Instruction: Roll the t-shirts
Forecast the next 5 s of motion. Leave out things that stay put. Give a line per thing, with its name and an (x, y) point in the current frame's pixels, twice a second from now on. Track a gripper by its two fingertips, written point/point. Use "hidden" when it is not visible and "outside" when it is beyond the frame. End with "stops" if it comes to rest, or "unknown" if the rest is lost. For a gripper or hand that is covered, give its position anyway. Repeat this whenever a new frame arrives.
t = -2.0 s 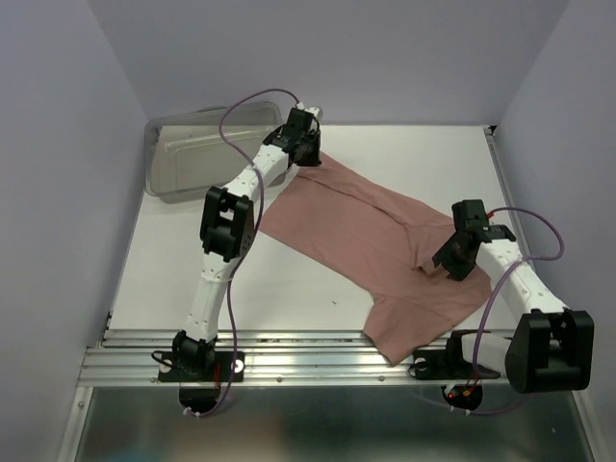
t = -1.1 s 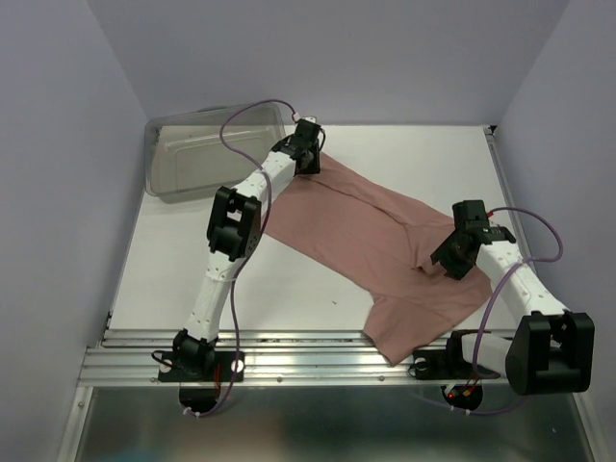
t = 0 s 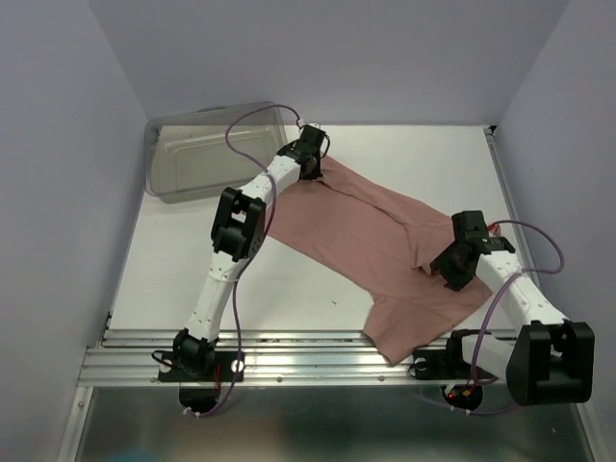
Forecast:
robot's left gripper: (312, 176)/(312, 176) (312, 171)/(312, 171) (311, 171)/(311, 171) (311, 172)/(311, 172) (311, 172)/(311, 172) (311, 172)/(311, 172) (311, 172)/(311, 172) (312, 173)/(312, 173) (310, 172)/(310, 172) (308, 168)/(308, 168) (304, 163)/(304, 163)
robot's right gripper: (435, 273)/(446, 284) (435, 275)/(442, 282) (434, 278)/(440, 284) (436, 280)/(440, 284) (438, 279)/(441, 282) (438, 280)/(440, 281) (441, 279)/(441, 279) (441, 280)/(441, 280) (453, 266)/(453, 266) (467, 267)/(467, 267) (477, 266)/(477, 266)

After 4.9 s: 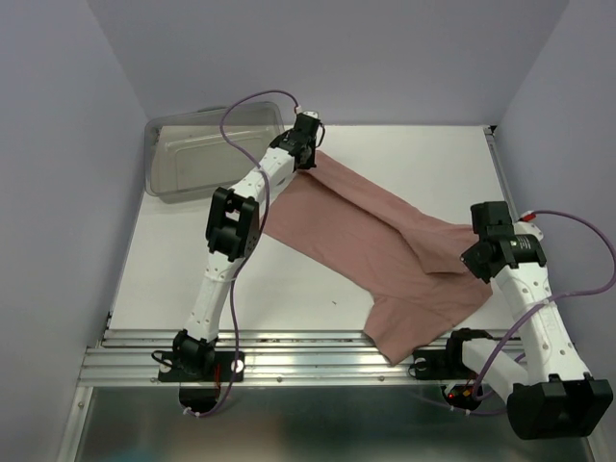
pink t-shirt: (383, 248) (383, 249) (383, 249) (383, 249) (384, 249) (389, 246) (396, 240) stops
robot's left gripper: (304, 165)/(304, 165) (304, 164)/(304, 164) (302, 169)/(302, 169) (299, 169)/(310, 171) (321, 169)/(331, 170) (324, 178)/(333, 180) (325, 173)/(334, 175) (325, 153)/(334, 154) (320, 155)/(329, 156) stops
robot's right gripper: (475, 268)/(475, 268) (477, 270)/(477, 270) (473, 275)/(474, 275) (464, 267)/(476, 280) (468, 250)/(474, 257) (475, 244)/(478, 247) (473, 218)/(478, 223) (440, 238)/(449, 246) (428, 262)/(439, 268) (434, 265)/(442, 268) (441, 258)/(441, 258)

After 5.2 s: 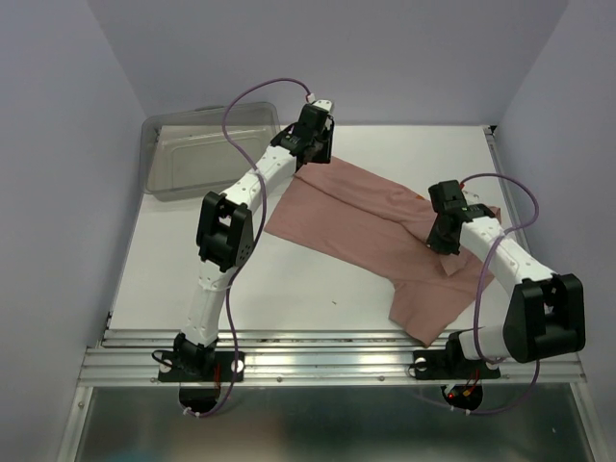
pink t-shirt: (395, 238) (396, 238) (397, 238) (397, 238) (397, 238) (397, 238) (397, 238) (397, 238) (398, 238) (400, 231) (402, 224)
robot's left gripper: (320, 156)/(329, 157) (319, 157)/(328, 158) (317, 159)/(327, 160) (318, 160)/(328, 161) (319, 161)/(329, 162) (318, 160)/(328, 162) (317, 160)/(327, 161) (317, 160)/(327, 161) (327, 174)/(336, 175) (326, 178)/(335, 179) (330, 172)/(338, 173)
robot's right gripper: (440, 251)/(440, 251) (438, 249)/(439, 249) (444, 252)/(457, 258) (452, 271)/(461, 280) (454, 274)/(456, 276) (462, 269)/(462, 269) (465, 274)/(465, 274) (466, 270)/(469, 274) (469, 236)/(472, 239) (473, 221)/(475, 224) (472, 214)/(476, 219)

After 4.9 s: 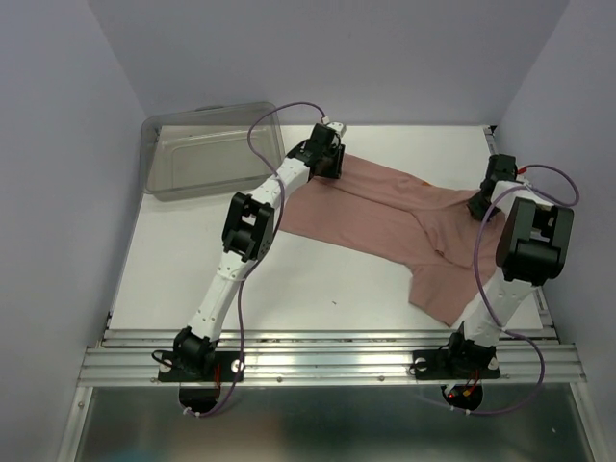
pink t-shirt: (402, 224) (401, 223) (401, 223) (401, 223) (401, 223) (401, 223) (403, 223) (404, 223) (405, 223) (406, 221) (404, 211)
robot's left gripper: (331, 172)/(339, 174) (307, 158)/(318, 158) (274, 233)/(286, 231) (274, 222)/(285, 218) (275, 224)/(288, 219) (285, 225)/(285, 225) (283, 218)/(283, 218) (285, 212)/(285, 212) (286, 209)/(286, 209) (286, 205)/(286, 205) (295, 184)/(295, 184)
robot's right gripper: (475, 214)/(478, 217) (455, 209)/(473, 229) (439, 236)/(463, 257) (438, 237)/(463, 257) (439, 239)/(464, 260) (439, 242)/(464, 264) (437, 261)/(459, 285) (436, 292)/(451, 312) (436, 306)/(442, 315) (440, 307)/(440, 307) (458, 257)/(458, 257)

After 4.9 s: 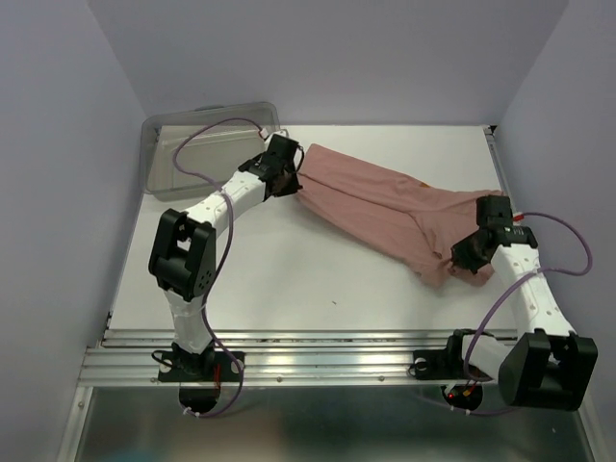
robot's left gripper: (293, 189)/(293, 189) (298, 178)/(298, 178) (297, 185)/(297, 185) (284, 214)/(284, 214) (284, 214)/(284, 214) (298, 189)/(298, 189) (298, 189)/(298, 189) (300, 184)/(300, 184) (297, 181)/(308, 179) (305, 184)/(316, 183) (304, 187)/(315, 186)
robot's right gripper: (456, 262)/(456, 262) (466, 238)/(466, 238) (468, 229)/(468, 229) (463, 256)/(463, 256) (469, 250)/(469, 250) (473, 230)/(473, 230) (476, 218)/(476, 218) (477, 217)/(477, 217) (472, 204)/(490, 219) (448, 227)/(464, 243) (449, 229)/(458, 239)

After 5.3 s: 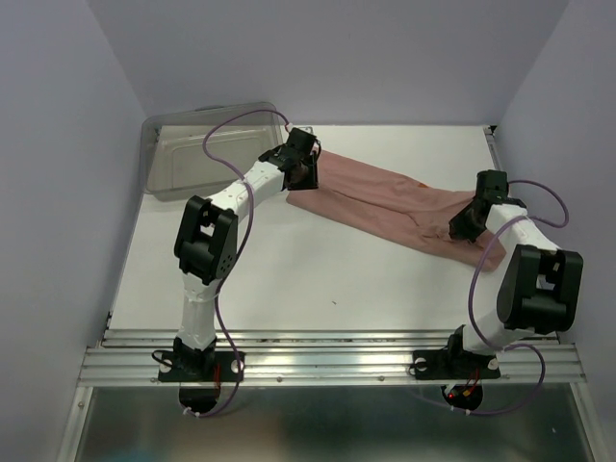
pink t-shirt: (400, 208) (400, 208) (400, 208) (400, 208) (400, 202) (399, 203) (397, 204) (395, 205) (393, 206) (386, 213) (381, 218)
robot's left gripper: (304, 187)/(315, 187) (303, 187)/(314, 187) (303, 188)/(313, 187) (307, 187)/(311, 187) (310, 187)/(310, 187) (311, 189)/(311, 189) (305, 188)/(305, 188) (302, 191)/(302, 191) (310, 236)/(310, 236) (322, 220)/(322, 220) (307, 226)/(307, 226)
robot's right gripper: (453, 234)/(453, 234) (445, 210)/(445, 210) (450, 185)/(460, 196) (458, 239)/(458, 239) (452, 208)/(452, 208) (462, 220)/(462, 220) (468, 239)/(468, 239) (468, 238)/(468, 238) (462, 198)/(462, 198) (461, 175)/(469, 183) (441, 221)/(448, 228)

